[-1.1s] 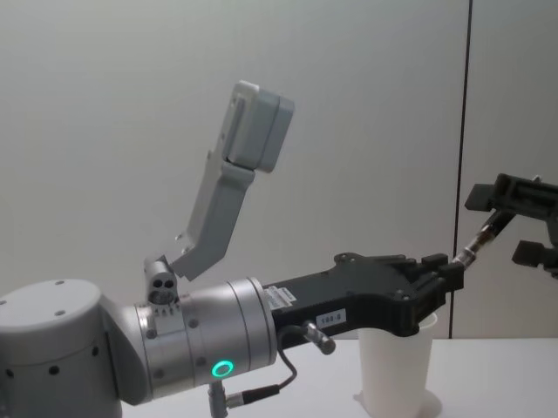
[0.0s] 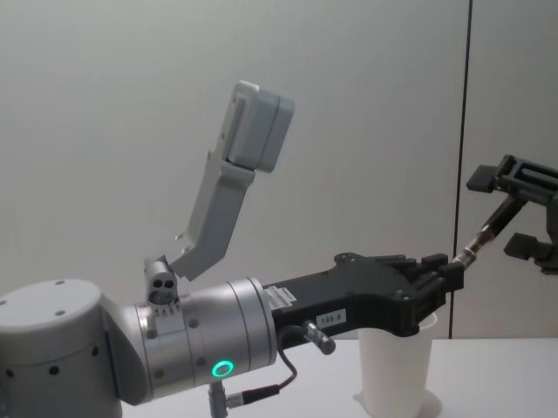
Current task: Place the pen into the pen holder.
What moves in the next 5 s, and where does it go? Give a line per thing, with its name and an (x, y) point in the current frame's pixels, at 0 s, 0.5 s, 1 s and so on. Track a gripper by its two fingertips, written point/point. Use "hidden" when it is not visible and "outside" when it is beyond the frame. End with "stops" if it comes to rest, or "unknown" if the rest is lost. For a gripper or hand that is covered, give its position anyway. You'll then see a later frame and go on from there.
black and silver pen: (479, 243) (479, 243) (479, 243) (478, 242) (477, 239) (475, 237) (480, 233) (491, 219) (488, 202) (475, 192) (455, 194)
left gripper: (442, 264)/(457, 275) (442, 264)/(457, 275) (442, 264)/(457, 275) (442, 263)/(457, 275) (442, 262)/(457, 274) (434, 259)/(474, 282) (421, 255)/(488, 290) stops
right gripper: (475, 179)/(513, 245) (474, 178)/(511, 243) (474, 187)/(508, 244) (484, 196)/(503, 226) (490, 198)/(501, 212) (491, 195)/(503, 209) (493, 189)/(504, 204) (502, 173)/(513, 184) (495, 158)/(504, 165) (480, 150)/(488, 155) (458, 155)/(465, 159)

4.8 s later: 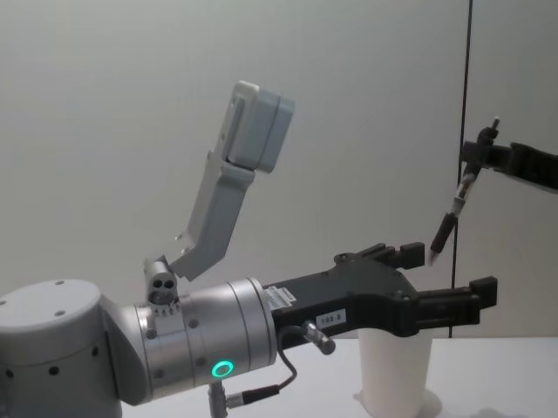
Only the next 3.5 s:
black and silver pen: (464, 192) (443, 199) (428, 212) (419, 226) (411, 241) hidden hidden hidden
right gripper: (466, 152)/(473, 156) (445, 159)/(452, 163) (428, 173)/(434, 176) (418, 190)/(424, 193) (408, 207)/(414, 209) (400, 216)/(415, 220) (392, 223)/(419, 229) (388, 227)/(421, 234)

